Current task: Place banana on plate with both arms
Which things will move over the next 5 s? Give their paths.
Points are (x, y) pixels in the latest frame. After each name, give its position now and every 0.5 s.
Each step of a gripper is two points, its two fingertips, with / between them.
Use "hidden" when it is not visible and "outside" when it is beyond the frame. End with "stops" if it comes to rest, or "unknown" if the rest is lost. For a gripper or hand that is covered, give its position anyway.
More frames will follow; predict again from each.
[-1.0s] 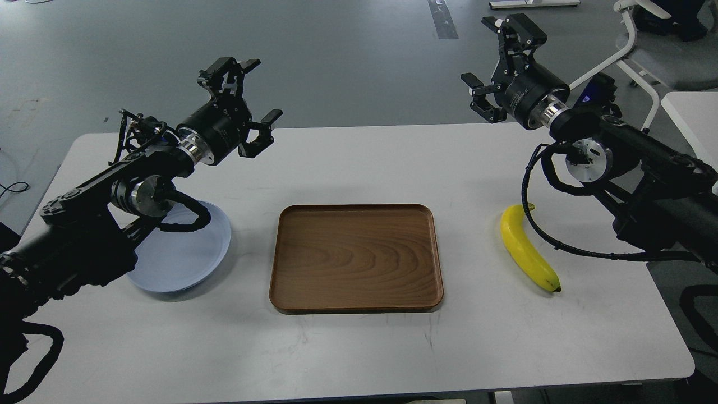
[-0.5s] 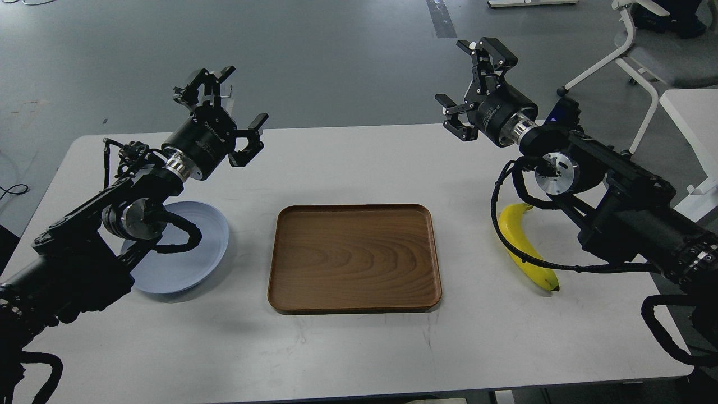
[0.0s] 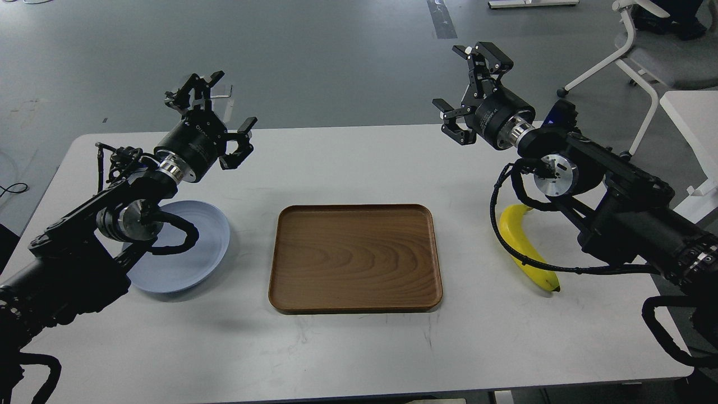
light blue plate: (176, 247) (176, 247) (176, 247) (176, 247) (176, 247) (176, 247) (176, 247) (176, 247) (181, 238) (215, 214) (323, 249)
robot's left gripper: (217, 71)/(250, 113) (207, 66)/(241, 107) (206, 67)/(239, 108) (237, 57)/(234, 92) (162, 159)/(130, 164) (117, 237)/(79, 243) (137, 244)/(101, 249) (131, 244)/(131, 244) (127, 222)/(127, 222) (165, 186)/(165, 186) (323, 215)/(323, 215)
robot's right gripper: (459, 46)/(438, 95) (465, 48)/(445, 97) (485, 42)/(464, 93) (491, 45)/(470, 95) (499, 50)/(478, 101) (499, 56)/(478, 106) (500, 66)/(481, 115) (499, 70)/(479, 118) (501, 75)/(482, 123) (507, 72)/(487, 120) (538, 63)/(515, 112)

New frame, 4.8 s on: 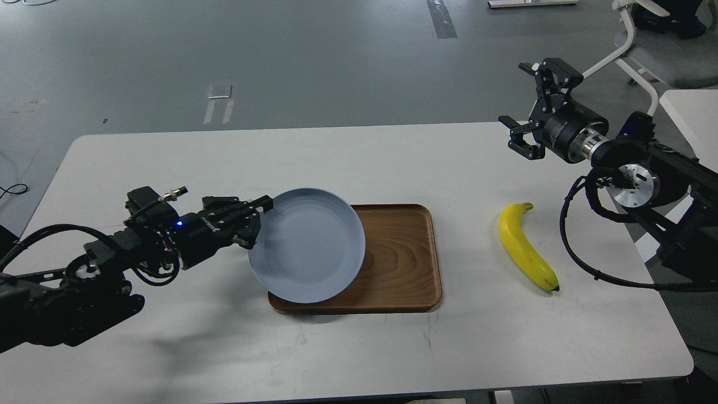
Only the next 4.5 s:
light blue plate: (306, 246) (362, 256) (360, 247) stops
yellow banana: (526, 248) (526, 248) (526, 248) (526, 248) (526, 248) (508, 233) (461, 194) (394, 184) (368, 227) (374, 235)
robot's left gripper: (287, 207)/(287, 207) (336, 216)/(336, 216) (342, 192)/(311, 178) (321, 110)/(299, 128) (238, 57)/(252, 104) (222, 84)/(235, 129) (210, 92)/(223, 136) (209, 96)/(221, 140) (188, 106)/(200, 149) (196, 92)/(213, 137)
robot's right gripper: (530, 61)/(508, 110) (548, 67)/(525, 116) (547, 68)/(525, 117) (545, 89)/(538, 135) (504, 197)/(535, 188) (511, 233)/(530, 227) (495, 227)/(495, 227) (383, 172)/(383, 172) (358, 247)/(379, 216) (356, 160)/(387, 145)

